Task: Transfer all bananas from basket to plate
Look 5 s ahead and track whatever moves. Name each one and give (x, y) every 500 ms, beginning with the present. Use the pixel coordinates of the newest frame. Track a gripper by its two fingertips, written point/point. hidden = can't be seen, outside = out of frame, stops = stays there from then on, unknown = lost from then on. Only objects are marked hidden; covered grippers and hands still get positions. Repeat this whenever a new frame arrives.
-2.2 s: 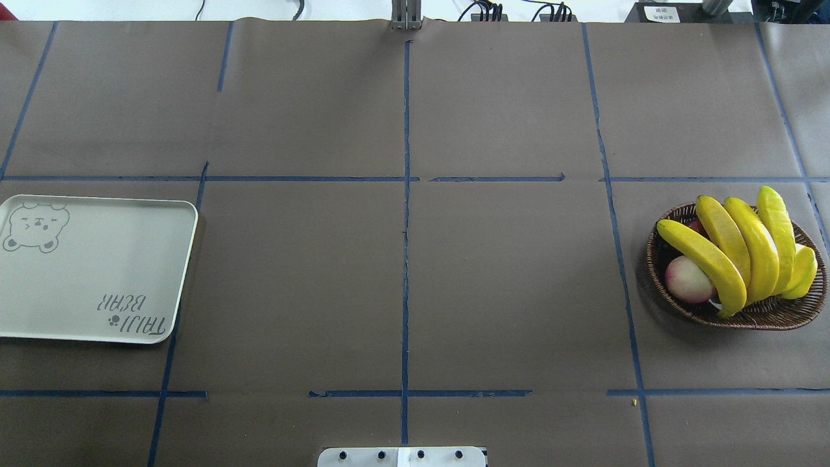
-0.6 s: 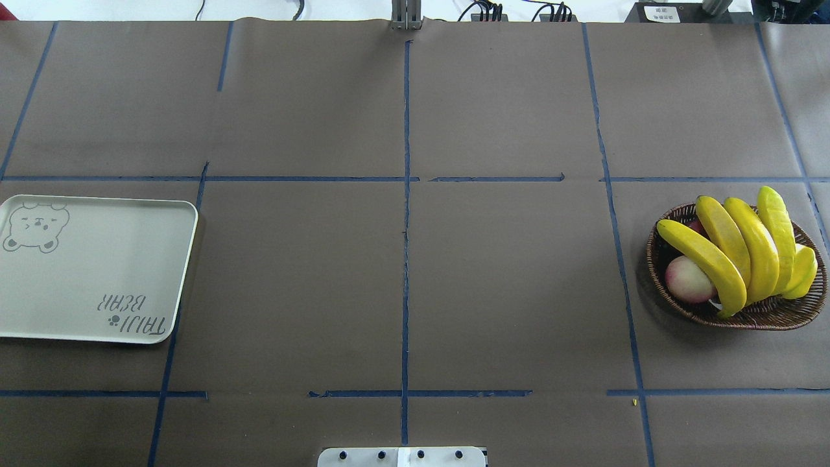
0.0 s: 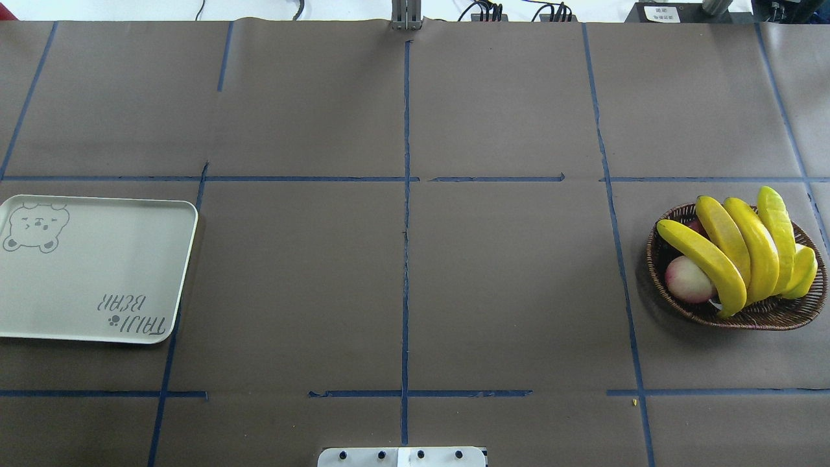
yellow banana: (709, 265) (709, 265) (709, 265) (709, 265) (709, 265) (709, 265) (710, 263) (713, 249) (695, 218) (602, 175) (502, 173)
robot's left gripper: outside outside outside outside outside outside outside outside outside outside (43, 133)/(81, 115)
robot's right gripper: outside outside (751, 184)/(801, 170) (723, 237)/(768, 222) (709, 274)/(750, 255) (709, 287)/(742, 270) (710, 285)/(736, 272) (723, 270)/(739, 262) (702, 238)/(718, 234) (595, 177)/(612, 181) (491, 187)/(507, 194)

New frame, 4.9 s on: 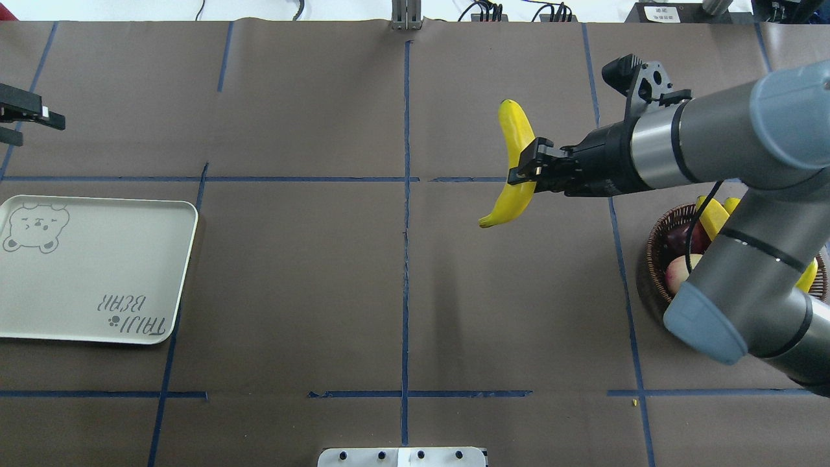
yellow banana: (516, 165) (444, 206) (413, 226) (394, 236) (389, 241) (389, 241) (385, 238) (266, 226) (133, 231) (42, 247) (43, 253)
robot's left gripper: (21, 139)/(61, 125) (151, 136)/(184, 104) (296, 173)/(330, 135) (362, 211)/(399, 176) (385, 229)/(422, 197) (399, 221)/(412, 210) (393, 215)/(406, 204) (310, 202)/(322, 194) (128, 216)/(143, 214) (43, 235)/(59, 235) (34, 240)/(52, 240)
robot's right gripper: (510, 179)/(526, 186) (432, 228)/(449, 234) (404, 245)/(421, 250) (384, 254)/(402, 259) (379, 260)/(397, 265) (378, 261)/(397, 266) (368, 256)/(414, 268) (381, 243)/(431, 258) (437, 216)/(490, 231) (480, 211)/(533, 222) (517, 208)/(570, 214)

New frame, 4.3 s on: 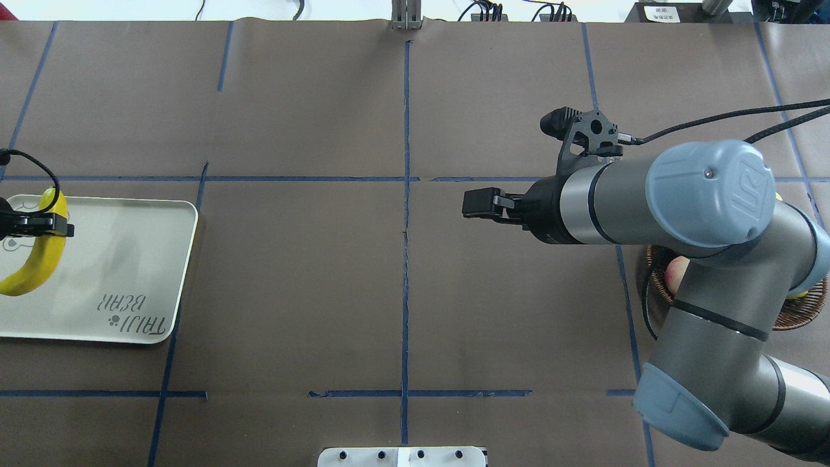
robot's left gripper: (55, 232)/(71, 231) (36, 239)/(52, 239) (20, 238)/(60, 239) (25, 236)/(72, 237) (34, 235)/(81, 234) stops
robot's right gripper: (468, 211)/(521, 222) (504, 211)/(557, 218) (548, 209)/(601, 212) (643, 219)/(695, 211) (729, 240)/(781, 230) (753, 253)/(804, 247) (758, 256)/(792, 253) (756, 257)/(788, 254) (751, 258)/(781, 254) stops

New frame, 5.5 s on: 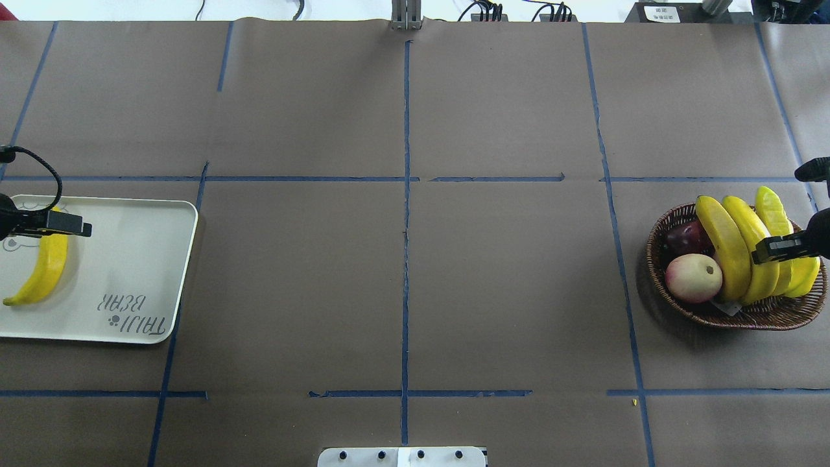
yellow banana: (757, 248) (787, 217) (797, 175) (654, 189) (508, 204) (409, 219) (396, 230) (393, 233) (394, 236) (378, 229) (253, 232)
robot's left gripper: (40, 232)/(87, 231) (41, 231)/(88, 230) (48, 227)/(94, 225) (125, 186)/(165, 169) (226, 162)/(261, 128) (312, 187)/(350, 148) (365, 209)/(405, 172) (381, 221)/(420, 188) (397, 214)/(413, 201) (387, 205)/(402, 192) (269, 197)/(284, 188)
robot's right gripper: (756, 258)/(775, 256) (785, 230)/(805, 229) (801, 184)/(819, 185) (634, 155)/(651, 162) (463, 200)/(482, 205) (399, 240)/(420, 243) (391, 250)/(412, 252) (387, 251)/(408, 253) (385, 250)/(409, 252) (375, 245)/(431, 251) (427, 225)/(481, 234)

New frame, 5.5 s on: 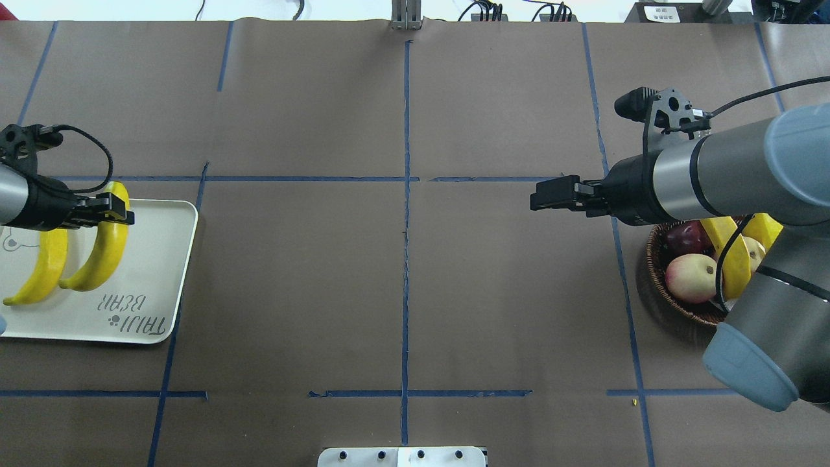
robot's left gripper: (119, 221)/(136, 218) (68, 237)/(86, 235) (46, 242)/(88, 237) (48, 242)/(96, 236) (52, 242)/(100, 236) (56, 240)/(103, 234) stops
robot's right gripper: (530, 203)/(581, 210) (576, 201)/(628, 203) (636, 205)/(689, 204) (696, 230)/(750, 224) (763, 241)/(818, 228) (781, 249)/outside (781, 252)/(825, 243) (774, 259)/(817, 249) (770, 268)/(810, 258) (767, 271)/(807, 260) (768, 266)/(790, 260)

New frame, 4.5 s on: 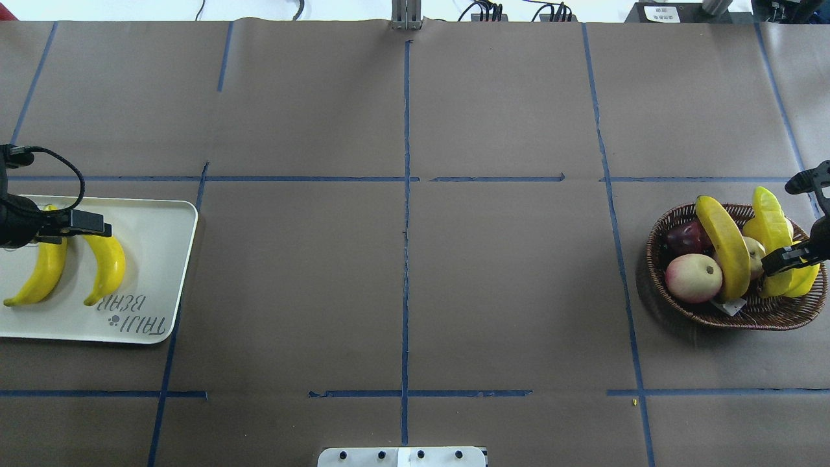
pale yellow banana: (774, 241) (775, 238) (783, 211) (790, 185) (723, 149) (584, 158) (463, 190) (411, 213) (398, 237) stops
robot's left gripper: (60, 238)/(107, 232) (61, 238)/(108, 231) (62, 237)/(108, 231) (65, 238)/(111, 232) (78, 230)/(123, 223) (154, 192)/(192, 171) (263, 192)/(296, 164) (345, 212)/(382, 185) (368, 211)/(406, 185) (384, 231)/(422, 207) (400, 222)/(414, 213)
robot's right gripper: (767, 271)/(807, 260) (767, 266)/(791, 260) (777, 260)/(797, 255) (823, 227)/outside (716, 166)/(733, 168) (563, 168)/(579, 175) (435, 219)/(451, 224) (395, 239)/(412, 241) (382, 263)/(400, 264) stops

